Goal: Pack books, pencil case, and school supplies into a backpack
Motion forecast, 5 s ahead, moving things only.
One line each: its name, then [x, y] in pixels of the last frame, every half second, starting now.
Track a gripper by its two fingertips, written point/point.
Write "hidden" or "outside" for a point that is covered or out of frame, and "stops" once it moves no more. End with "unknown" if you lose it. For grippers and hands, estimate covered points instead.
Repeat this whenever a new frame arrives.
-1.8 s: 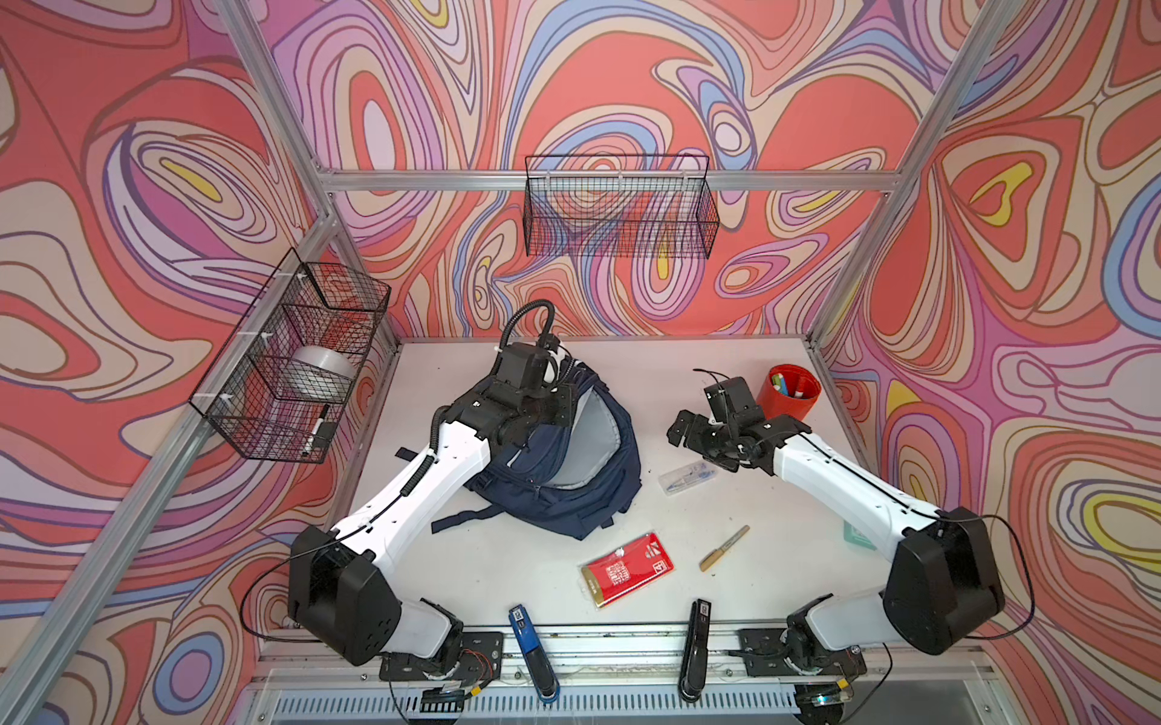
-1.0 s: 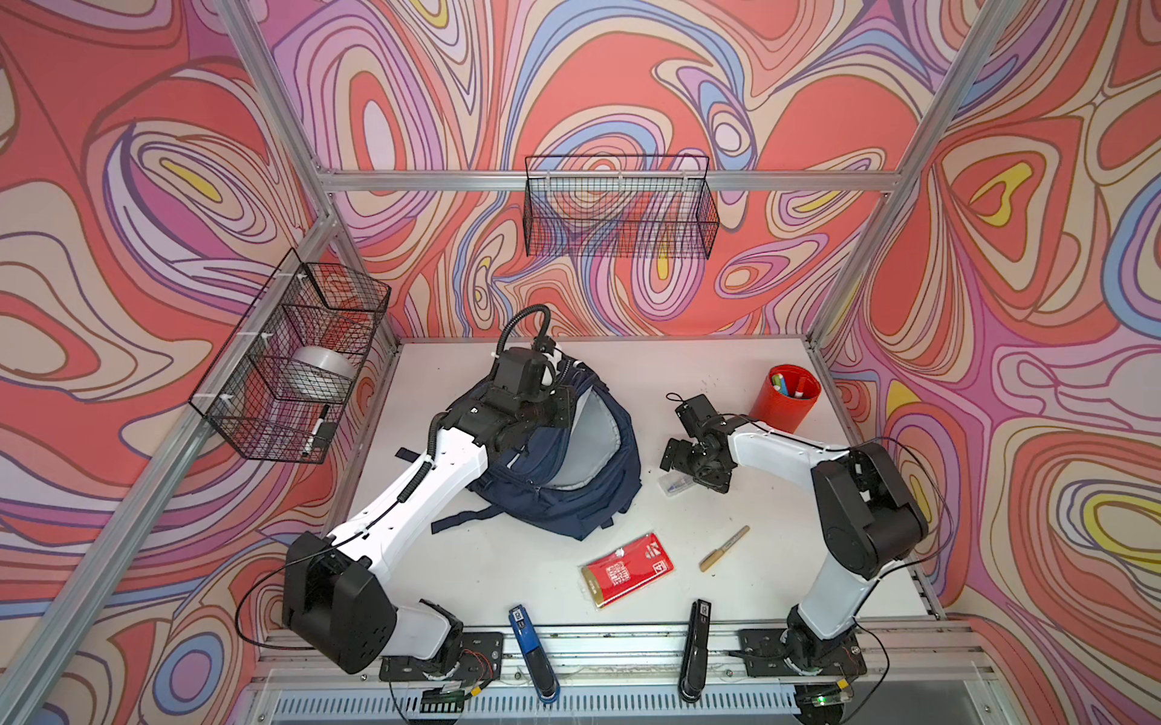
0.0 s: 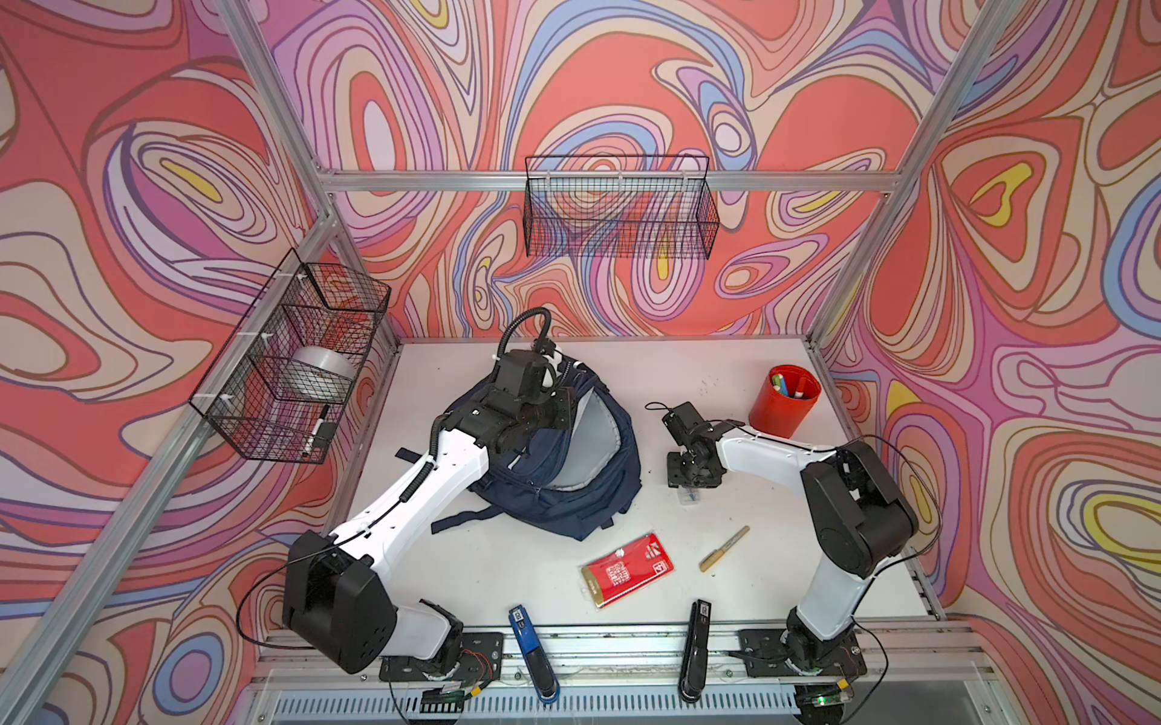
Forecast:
small clear plastic case: [689, 480] [658, 454] [625, 433] [595, 442] hidden hidden hidden hidden hidden hidden hidden
right gripper: [677, 484]/[700, 484] [648, 454]/[668, 459] [617, 429]/[634, 438] [584, 435]/[600, 444] [579, 440]/[593, 450] [575, 444]/[586, 455] [614, 472]/[629, 487] [656, 503]/[676, 522] [698, 533]/[722, 556] [702, 542]/[727, 558] [708, 544]/[726, 555]

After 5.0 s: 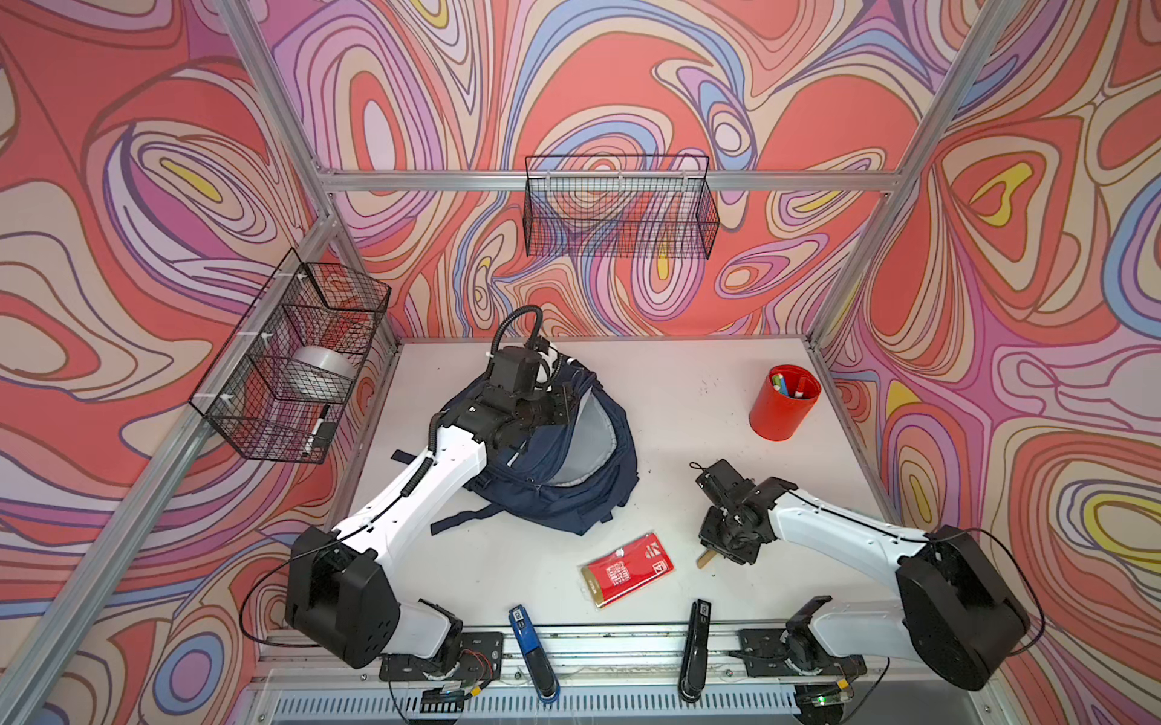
tan and grey pen: [720, 546] [708, 533] [666, 474] [629, 422] hidden hidden hidden hidden hidden hidden hidden
left gripper: [566, 402]/[566, 411] [566, 402]/[566, 411] [568, 400]/[568, 410] [568, 395]/[568, 404] [564, 382]/[564, 391] [564, 375]/[564, 384] [564, 378]/[564, 388] [566, 382]/[566, 391] [568, 382]/[568, 391] [566, 376]/[568, 389] [534, 363]/[542, 379]
right gripper: [708, 544]/[726, 555] [700, 532]/[715, 536] [662, 474]/[672, 481] [613, 425]/[620, 434] [574, 428]/[582, 437] [566, 428]/[573, 439] [574, 422]/[581, 438] [567, 457]/[574, 476] [544, 488]/[550, 502] stops

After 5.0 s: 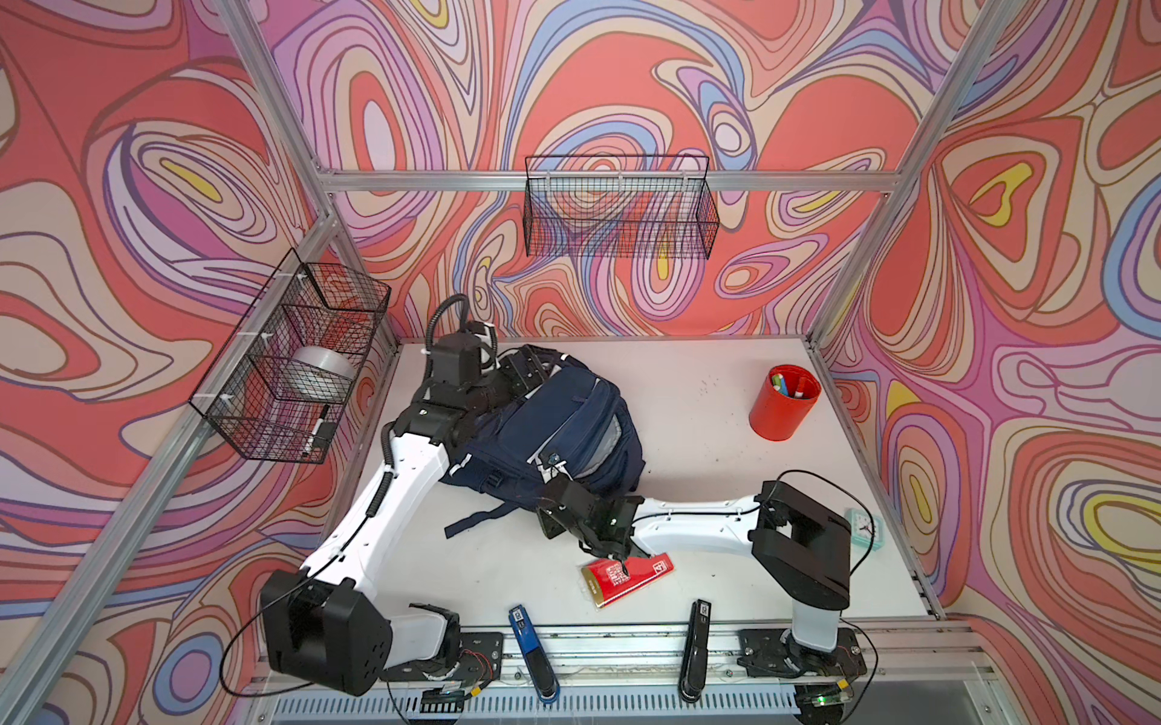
left gripper: [535, 361]/[542, 377] [522, 400]/[531, 414] [509, 440]/[519, 451] [506, 457]/[517, 465] [516, 455]/[526, 463] [525, 457]/[534, 464] [523, 458]/[532, 465] [519, 457]/[528, 464] [509, 445]/[517, 453] [497, 429]/[504, 438] [490, 412]/[497, 422]
right gripper: [541, 497]/[546, 506] [543, 490]/[548, 498] [545, 483]/[550, 491] [547, 480]/[552, 487] [548, 478]/[553, 485] [555, 475]/[560, 482] [572, 471]/[578, 478] [595, 462]/[600, 469] [605, 452]/[611, 459] [612, 445]/[617, 452] [579, 468]/[585, 475]

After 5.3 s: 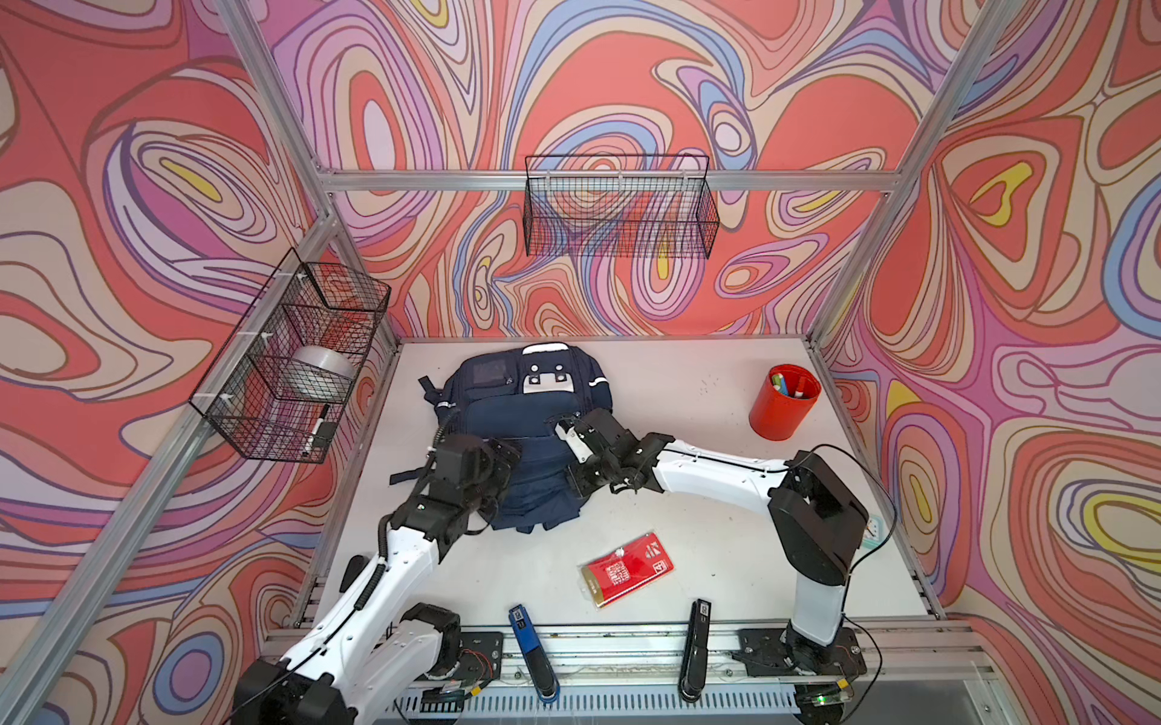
left gripper: [506, 446]/[515, 457] [530, 469]/[539, 477] [525, 466]/[534, 473] [513, 466]/[522, 473] [513, 466]/[523, 473] [515, 466]/[524, 473] [515, 445]/[524, 458] [514, 411]/[524, 433] [495, 407]/[504, 428] [481, 411]/[488, 427] [476, 417]/[481, 431]
right gripper: [571, 471]/[577, 478] [562, 480]/[568, 488] [566, 479]/[571, 486] [591, 446]/[597, 453] [593, 428]/[599, 435] [599, 424]/[604, 431] [602, 423]/[612, 434] [608, 424]/[625, 439] [601, 434]/[615, 451] [595, 438]/[608, 454] [592, 443]/[604, 456]

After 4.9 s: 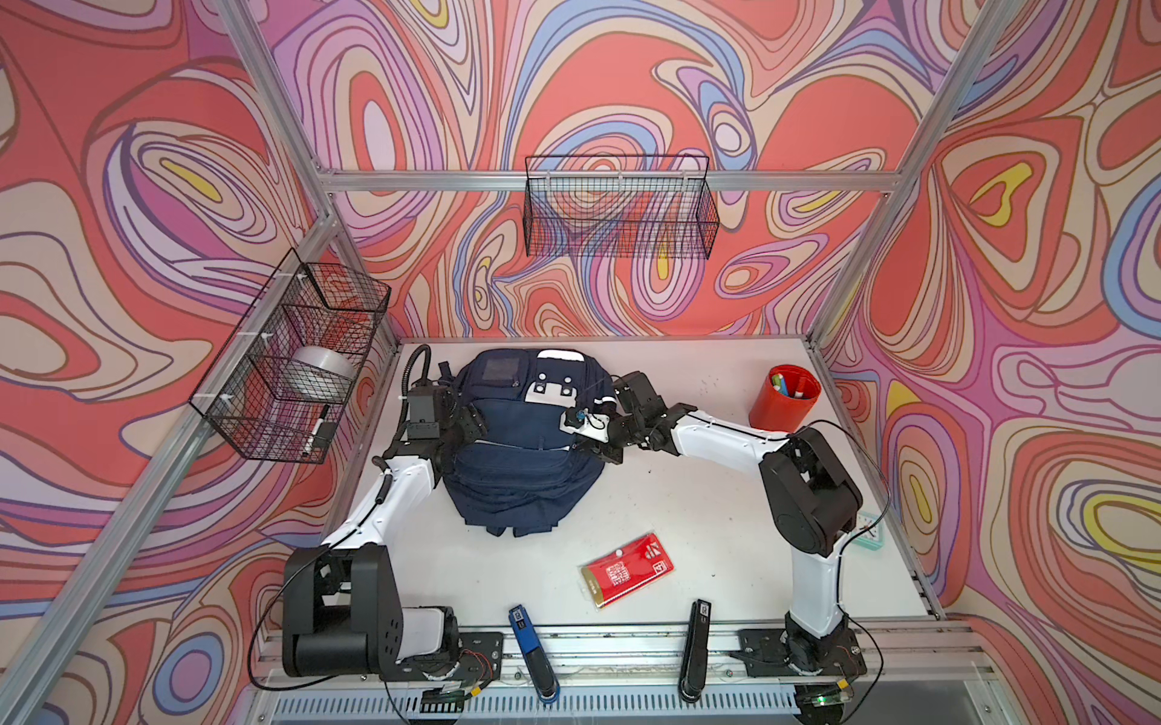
navy blue backpack: [530, 440] [530, 439] [532, 437] [537, 439] [542, 440] [549, 440] [562, 435] [574, 425] [575, 424] [584, 423] [589, 420]
left gripper: [477, 415]/[483, 430] [472, 424]/[475, 435] [470, 435]/[474, 444] [475, 436]/[478, 445] [480, 437]/[482, 446] [491, 438]/[493, 447] [515, 433]/[519, 443] [549, 401]/[551, 413] [567, 411]/[567, 422] [564, 418]/[564, 428] [561, 425]/[561, 434]
right gripper: [591, 440]/[604, 455] [595, 449]/[604, 459] [598, 453]/[605, 462] [581, 476]/[589, 484] [562, 494]/[569, 501] [545, 488]/[552, 495] [573, 483]/[580, 490] [628, 467]/[635, 474] [631, 466]/[639, 473] [620, 477]/[627, 484] [590, 481]/[596, 489]

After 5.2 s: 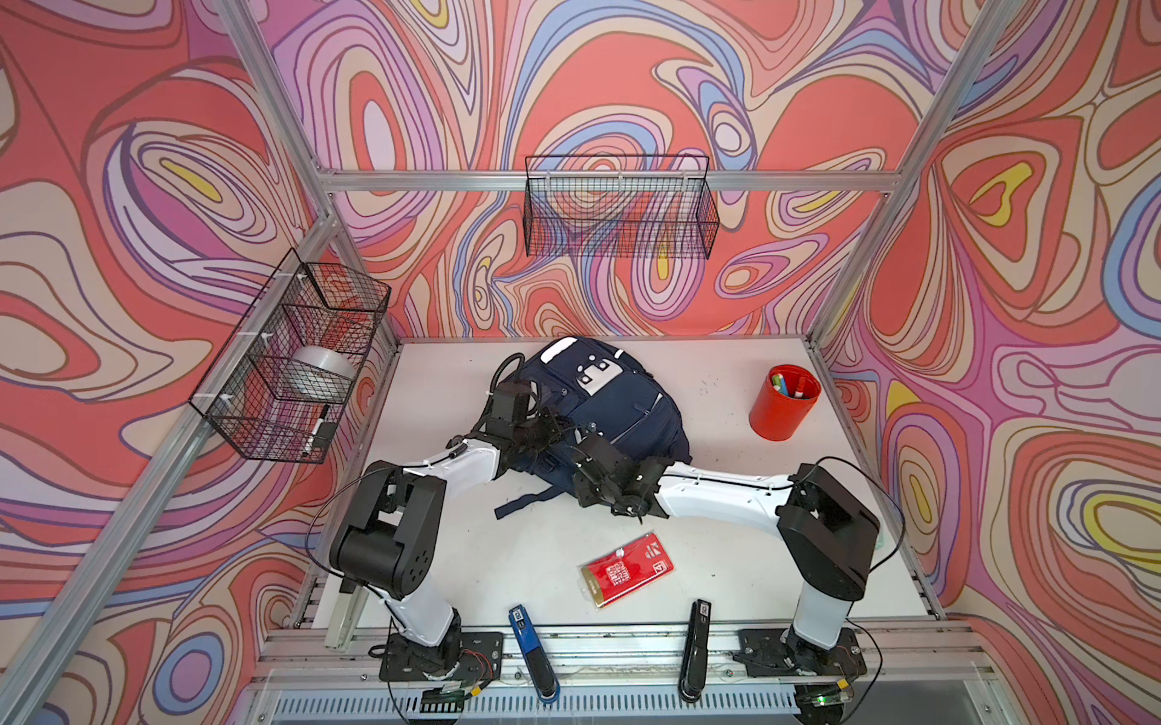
left gripper: [561, 428]/[561, 437] [553, 426]/[555, 435] [549, 411]/[553, 424] [565, 424]/[567, 445] [601, 492]/[594, 513] [612, 534]/[599, 550] [614, 542]/[599, 558] [617, 539]/[603, 553] [606, 540]/[595, 556] stops
right gripper: [575, 482]/[580, 489] [555, 478]/[560, 487] [573, 486]/[580, 500] [615, 507]/[626, 526] [636, 538]/[651, 556] [636, 548]/[653, 567] [630, 542]/[650, 560] [624, 528]/[646, 548] [624, 540]/[646, 560] [610, 542]/[635, 560] [624, 545]/[642, 560]

